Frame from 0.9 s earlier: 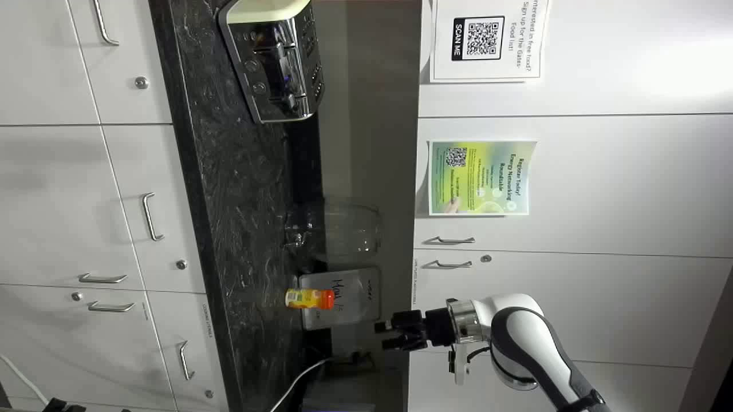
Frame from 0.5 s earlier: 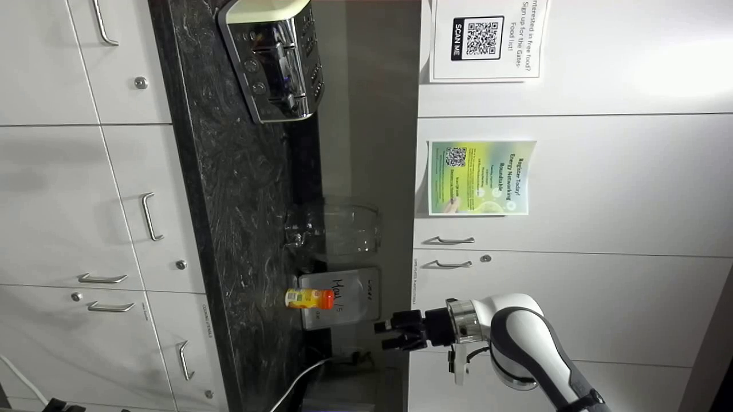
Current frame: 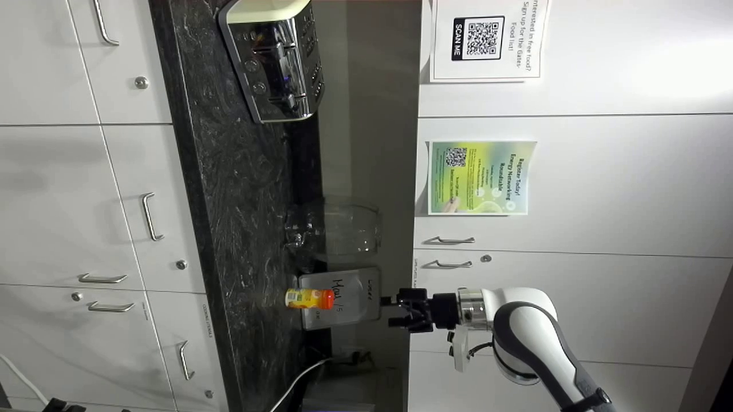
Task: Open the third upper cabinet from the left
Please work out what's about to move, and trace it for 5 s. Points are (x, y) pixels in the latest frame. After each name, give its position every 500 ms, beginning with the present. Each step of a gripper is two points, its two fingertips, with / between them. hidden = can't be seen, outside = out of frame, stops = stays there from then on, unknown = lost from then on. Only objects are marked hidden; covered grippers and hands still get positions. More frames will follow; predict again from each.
gripper: (390, 322)/(383, 303) (407, 296)/(398, 269) (428, 295)/(417, 264) (451, 299)/(441, 267) (454, 299)/(444, 268) (461, 298)/(454, 267) (465, 286)/(462, 256) (457, 278)/(459, 249) (461, 280)/(466, 251) (464, 283)/(468, 254) (465, 290)/(464, 261)

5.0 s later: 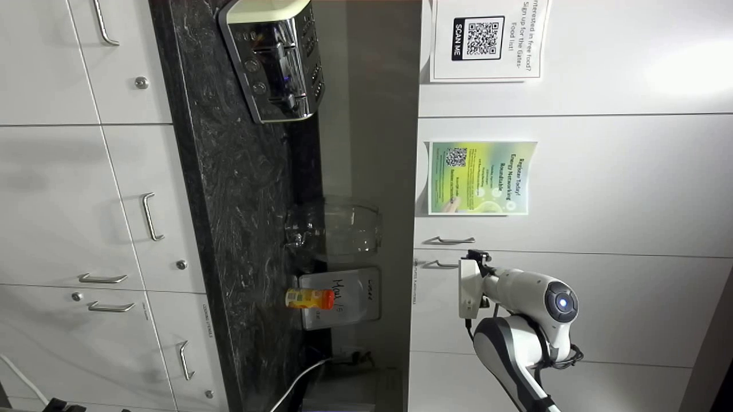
white cabinet door with metal handle: (564, 307) (564, 307) (564, 307) (564, 309) (565, 318) (567, 328) (569, 346) (567, 376) (564, 389) stops
gripper: (465, 290)/(464, 261) (461, 285)/(460, 257) (463, 291)/(461, 262) (461, 284)/(459, 267) (462, 280)/(462, 276) (467, 302)/(466, 298) (476, 350)/(475, 346) outside outside (495, 371)/(496, 328) (490, 323)/(499, 287)

